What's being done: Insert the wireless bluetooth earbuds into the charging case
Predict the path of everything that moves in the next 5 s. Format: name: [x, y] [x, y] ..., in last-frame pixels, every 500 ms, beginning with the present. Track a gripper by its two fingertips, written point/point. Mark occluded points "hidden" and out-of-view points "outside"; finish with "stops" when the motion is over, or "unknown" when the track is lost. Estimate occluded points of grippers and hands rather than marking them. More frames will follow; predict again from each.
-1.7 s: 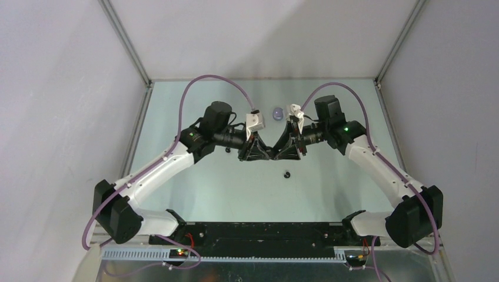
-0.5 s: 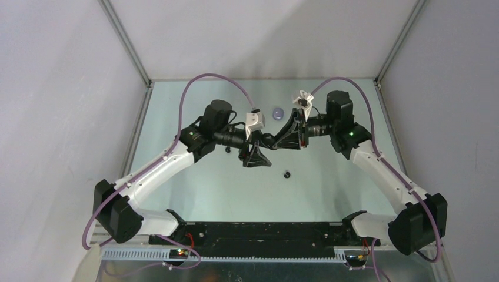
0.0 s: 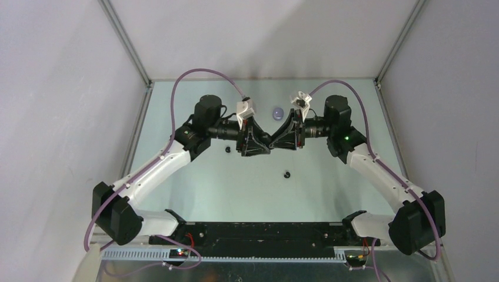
black charging case: [266, 140] [266, 139] [266, 139] [265, 140] [265, 141] [266, 142] [266, 142] [268, 141] [269, 139] [261, 137] [251, 137]
robot's left gripper: [269, 139]/[271, 151] [270, 139]/[271, 151] [269, 140]/[270, 152] [269, 144]/[270, 150] [269, 145]/[269, 151] [269, 146]/[270, 151] [270, 146]/[270, 152] [270, 146]/[271, 151] [270, 146]/[271, 151] [263, 141]/[264, 146] [252, 143]/[254, 149]
robot's right gripper: [269, 144]/[269, 140] [268, 143]/[268, 139] [268, 142]/[268, 138] [267, 143]/[267, 139] [267, 145]/[267, 140] [272, 143]/[272, 132] [268, 145]/[269, 131] [272, 139]/[275, 124] [278, 133]/[283, 118] [287, 141]/[293, 128] [295, 178]/[299, 172]

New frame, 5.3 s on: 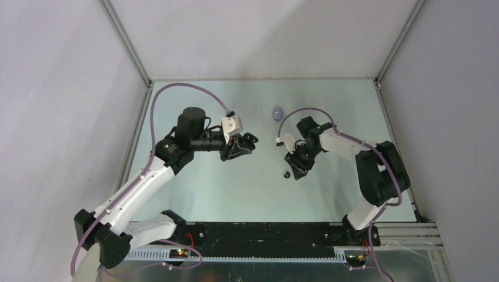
black charging case: [249, 140] [250, 140] [250, 140] [250, 140] [251, 140] [251, 141] [251, 141] [251, 142] [252, 143] [254, 149] [257, 159]
black earbud: [287, 175] [286, 174] [283, 171] [281, 166] [281, 166] [281, 166] [279, 166] [278, 164] [282, 153] [285, 133] [272, 135]
robot's left gripper: [251, 145]/[252, 151] [252, 145]/[253, 151] [252, 145]/[253, 151] [252, 145]/[253, 151] [252, 146]/[253, 151] [252, 146]/[253, 152] [252, 147]/[253, 152] [252, 147]/[253, 153] [252, 147]/[253, 153] [257, 156]/[257, 162] [258, 165]/[257, 172]
robot's right gripper: [296, 178]/[298, 173] [291, 177]/[292, 176] [283, 168]/[284, 167] [277, 155]/[279, 153] [286, 165]/[288, 164] [283, 165]/[285, 164] [280, 166]/[282, 165] [279, 166]/[279, 166] [279, 161]/[280, 161] [289, 123]/[289, 123] [270, 139]/[271, 138]

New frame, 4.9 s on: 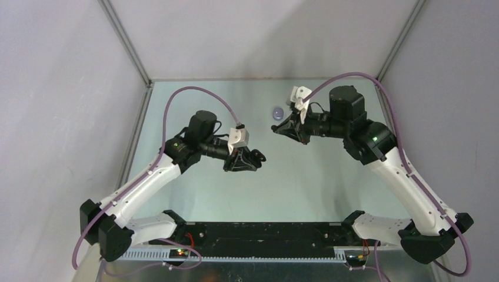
black charging case: [257, 157] [257, 161] [257, 162] [257, 162] [255, 162] [254, 162] [254, 162] [253, 161] [252, 162] [252, 162] [247, 153]
black earbud: [274, 129] [266, 152] [264, 166] [261, 167] hidden hidden hidden hidden hidden hidden [248, 155]
robot's left gripper: [258, 163]/[257, 169] [257, 168]/[256, 174] [257, 167]/[256, 173] [257, 167]/[256, 173] [256, 167]/[256, 173] [256, 167]/[255, 173] [256, 167]/[255, 173] [256, 165]/[255, 171] [255, 167]/[254, 173] [255, 166]/[254, 173] [248, 156]/[248, 163]
robot's right gripper: [276, 129]/[276, 128] [267, 154]/[267, 153] [265, 169]/[265, 168] [262, 169]/[262, 168] [259, 167]/[259, 166] [258, 171]/[258, 166] [260, 169]/[260, 162] [259, 165]/[259, 165] [257, 167]/[257, 167] [258, 168]/[258, 167] [268, 146]/[270, 136]

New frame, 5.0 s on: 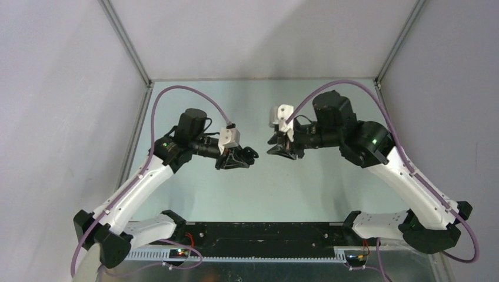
black charging case: [249, 154] [229, 142] stops
black earbud: [250, 157] [229, 144] stops
robot's left gripper: [250, 159]/[250, 165] [230, 144]/[231, 151] stops
robot's right gripper: [267, 151]/[267, 143] [251, 123]/[256, 115] [220, 145]/[227, 139] [217, 149]/[225, 144] [230, 157]/[234, 155] [235, 162]/[238, 160] [232, 167]/[233, 159] [232, 170]/[232, 163] [231, 167]/[232, 161] [232, 164]/[232, 159] [232, 159]/[232, 159]

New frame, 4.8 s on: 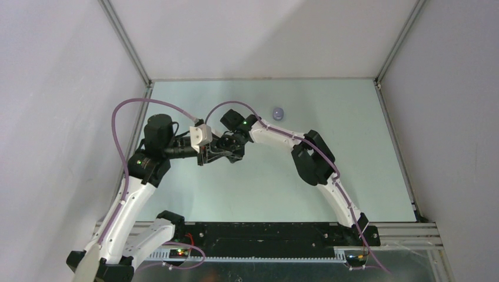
black charging case: [226, 143] [227, 143] [230, 144] [237, 149] [242, 155] stops
black earbud: [227, 145] [227, 145] [230, 146] [238, 151] [243, 158] stops
black earbud: hidden hidden hidden [272, 125] [266, 142] [248, 157] [243, 159] stops
robot's left gripper: [231, 145]/[232, 151] [231, 145]/[232, 151] [231, 145]/[233, 152] [240, 155]/[241, 161] [244, 159]/[243, 166] stops
robot's right gripper: [232, 162]/[232, 158] [232, 158]/[232, 158] [241, 139]/[241, 139] [276, 115]/[276, 115] [267, 148]/[267, 148] [247, 155]/[247, 155] [241, 159]/[241, 159] [241, 159]/[241, 159] [241, 157]/[241, 157] stops

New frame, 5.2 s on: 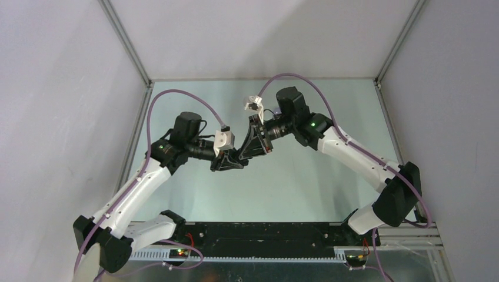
robot's right gripper: [238, 157]/[238, 155] [238, 158]/[237, 156] [238, 160]/[238, 157] [241, 158]/[241, 156] [241, 158]/[241, 157] [240, 158]/[240, 158] [240, 160]/[240, 160] [239, 162]/[239, 162] [239, 162]/[239, 160] [254, 148]/[255, 146] [244, 156]/[244, 154]

